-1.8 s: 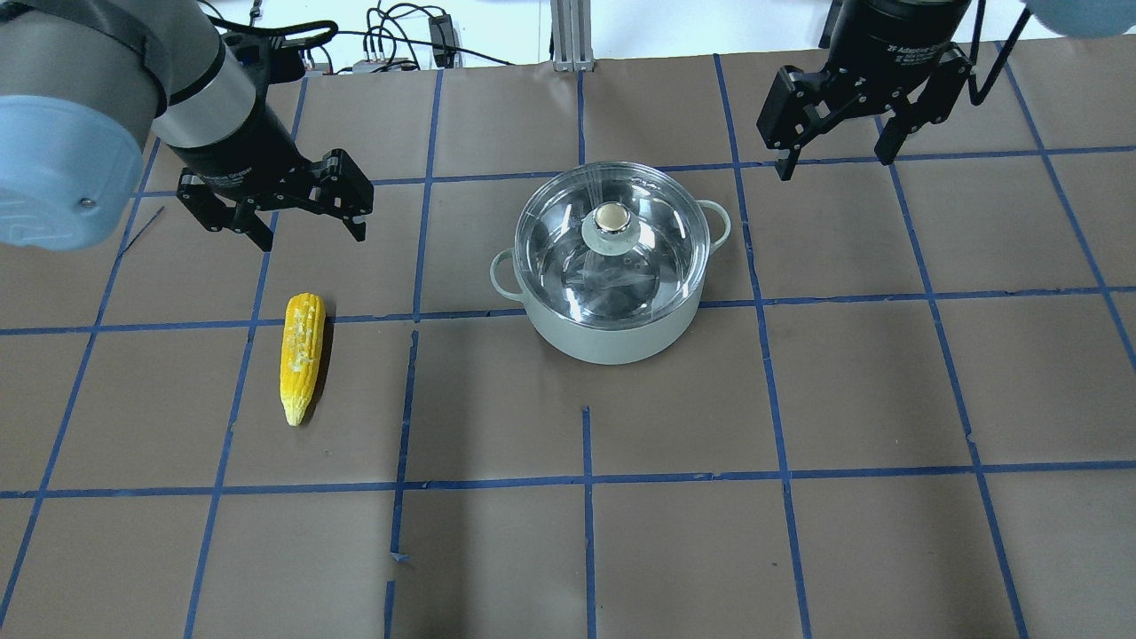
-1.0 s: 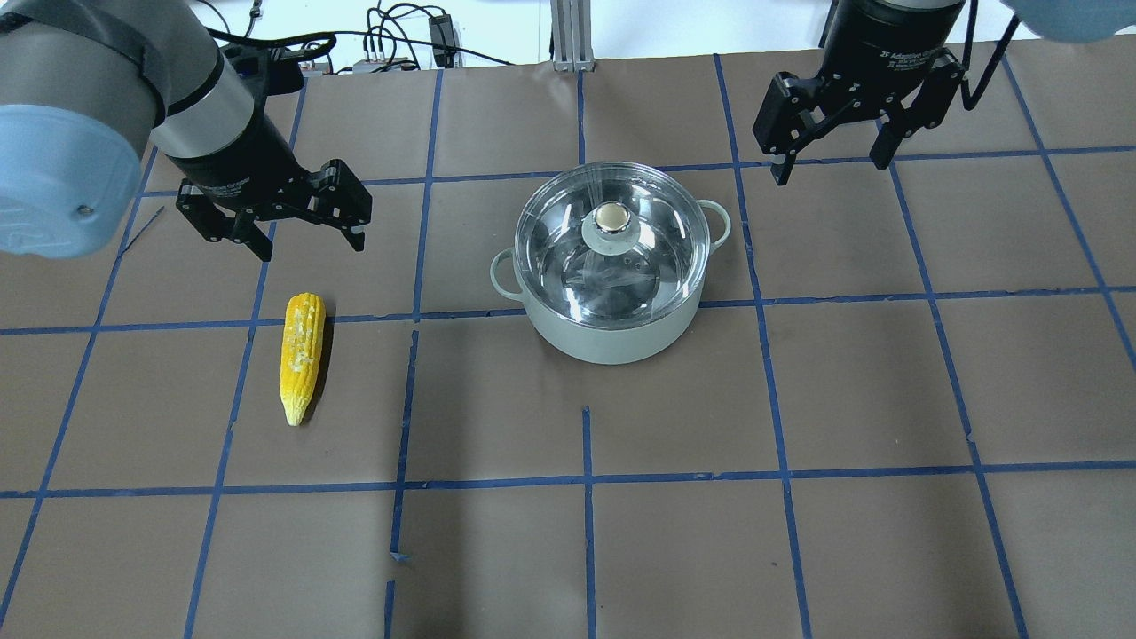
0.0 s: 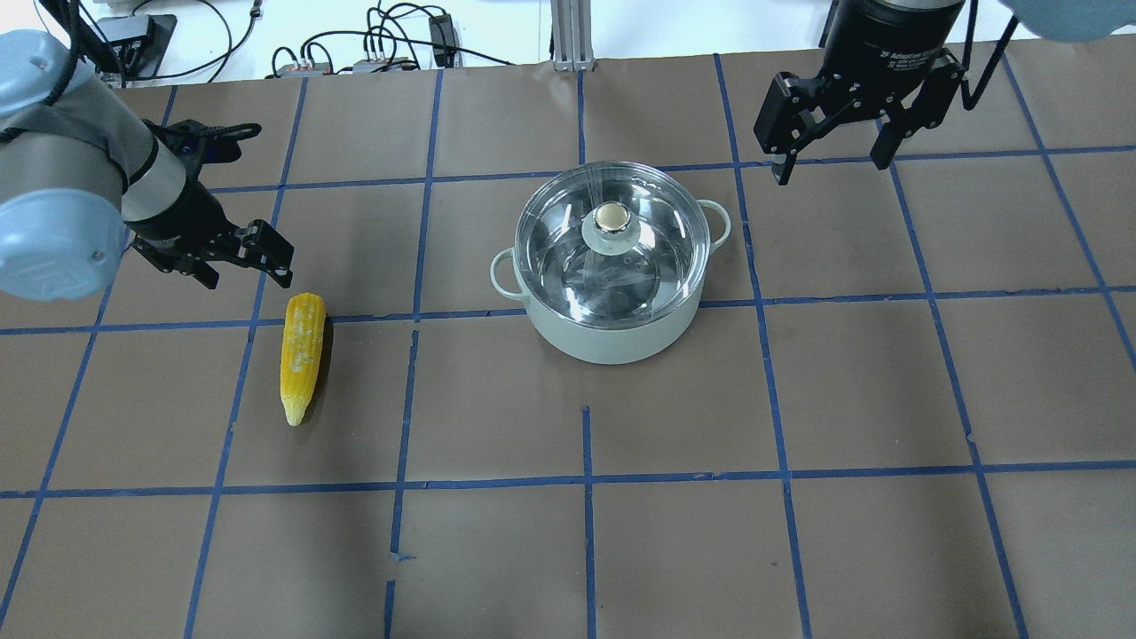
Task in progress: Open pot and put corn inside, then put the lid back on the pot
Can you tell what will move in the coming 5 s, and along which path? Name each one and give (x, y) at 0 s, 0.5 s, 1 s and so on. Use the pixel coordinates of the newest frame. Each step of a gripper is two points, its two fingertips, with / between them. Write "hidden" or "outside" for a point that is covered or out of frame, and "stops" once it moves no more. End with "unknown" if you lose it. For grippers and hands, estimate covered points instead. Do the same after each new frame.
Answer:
yellow corn cob: (302, 357) (302, 357) (302, 357) (302, 357) (302, 357) (302, 357) (300, 354) (283, 326) (282, 307) (299, 296) (316, 286)
glass pot lid with knob: (612, 243) (612, 243) (612, 243) (612, 243) (612, 243) (612, 243) (612, 243) (612, 243) (615, 235) (621, 218) (627, 202)
robot's left gripper: (218, 283)/(286, 281) (249, 321)/(313, 313) (263, 333)/(324, 326) (267, 331)/(327, 324) (268, 331)/(329, 324) (275, 326)/(327, 321) (289, 321)/(314, 318) (283, 293)/(296, 292) (269, 250)/(282, 249) (312, 235)/(325, 233) (320, 236)/(333, 235)
robot's right gripper: (782, 179)/(874, 165) (780, 178)/(871, 164) (777, 175)/(867, 162) (772, 184)/(861, 172) (739, 183)/(823, 169) (654, 193)/(735, 182) (582, 209)/(662, 199) (557, 222)/(631, 211) (583, 218)/(652, 204) (598, 237)/(639, 229) (597, 217)/(636, 210)

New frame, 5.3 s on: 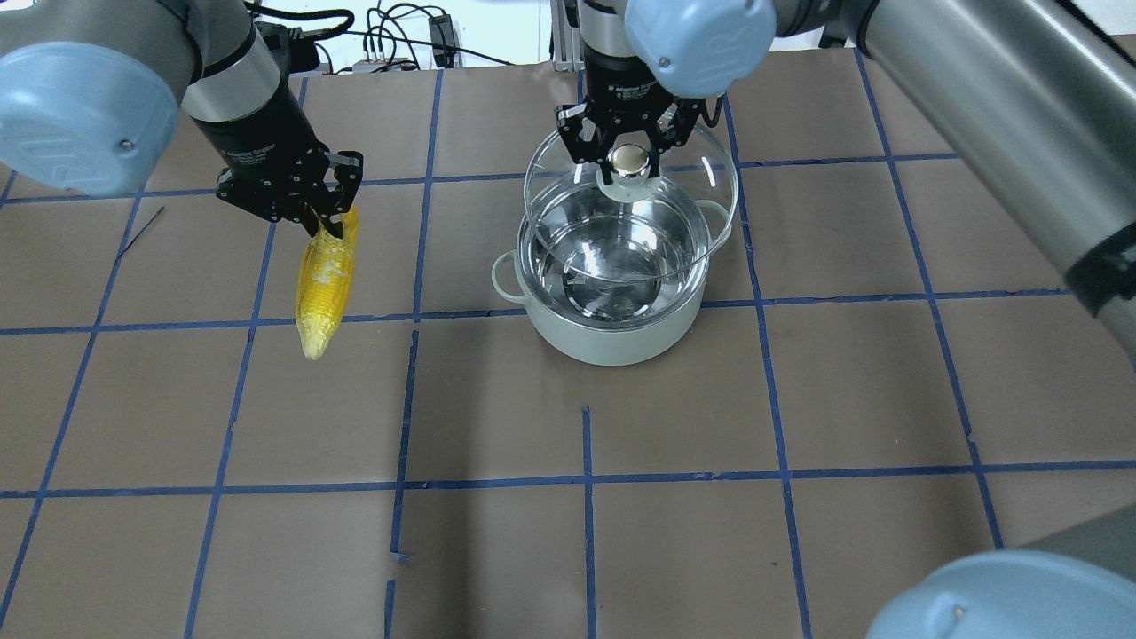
yellow corn cob: (325, 280) (387, 271) (469, 262) (552, 254) (603, 245) (606, 236) (609, 236) (610, 260) stops
glass pot lid with knob: (630, 193) (786, 144) (834, 143) (868, 148) (889, 151) (889, 151) (889, 151) (884, 148) (852, 141) (751, 137) (628, 170)
robot's left gripper: (323, 236)/(337, 234) (375, 227)/(388, 225) (491, 221)/(504, 218) (576, 219)/(587, 217) (589, 200)/(600, 197) (590, 195)/(602, 193) (576, 193)/(620, 181) (545, 188)/(612, 176) (462, 157)/(533, 151) (329, 138)/(408, 123) (259, 184)/(342, 167)
robot's right gripper: (611, 182)/(653, 175) (771, 121)/(812, 114) (865, 129)/(902, 123) (883, 134)/(918, 129) (884, 134)/(918, 128) (883, 132)/(918, 126) (882, 132)/(917, 127) (881, 133)/(915, 128) (848, 119)/(885, 112) (713, 120)/(753, 112) (586, 157)/(626, 149)

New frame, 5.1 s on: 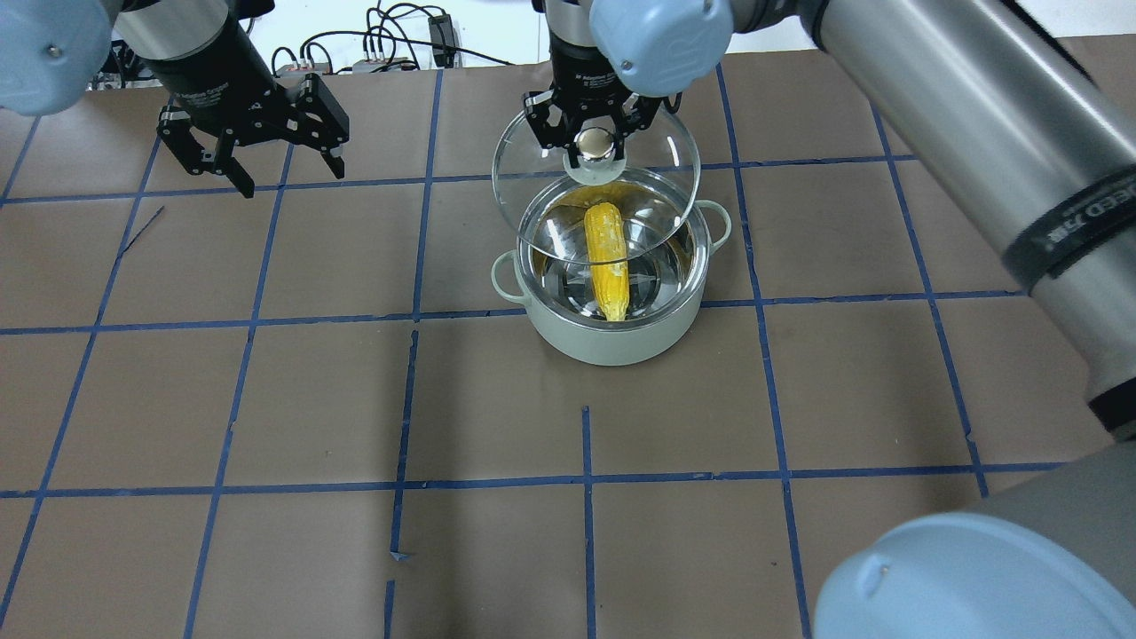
glass pot lid with knob: (596, 179) (590, 228) (602, 234) (608, 237) stops
robot's left gripper: (252, 197)/(335, 179) (240, 216)/(322, 196) (257, 242)/(338, 223) (261, 266)/(343, 246) (282, 258)/(365, 241) (288, 243)/(371, 227) stops
robot's right gripper: (571, 172)/(611, 164) (573, 220)/(610, 212) (582, 227)/(620, 218) (596, 226)/(635, 217) (593, 233)/(631, 225) (594, 230)/(632, 222) (596, 228)/(634, 220) (596, 229)/(633, 220) (587, 222)/(644, 209) (668, 175)/(742, 161) (800, 164)/(885, 148)

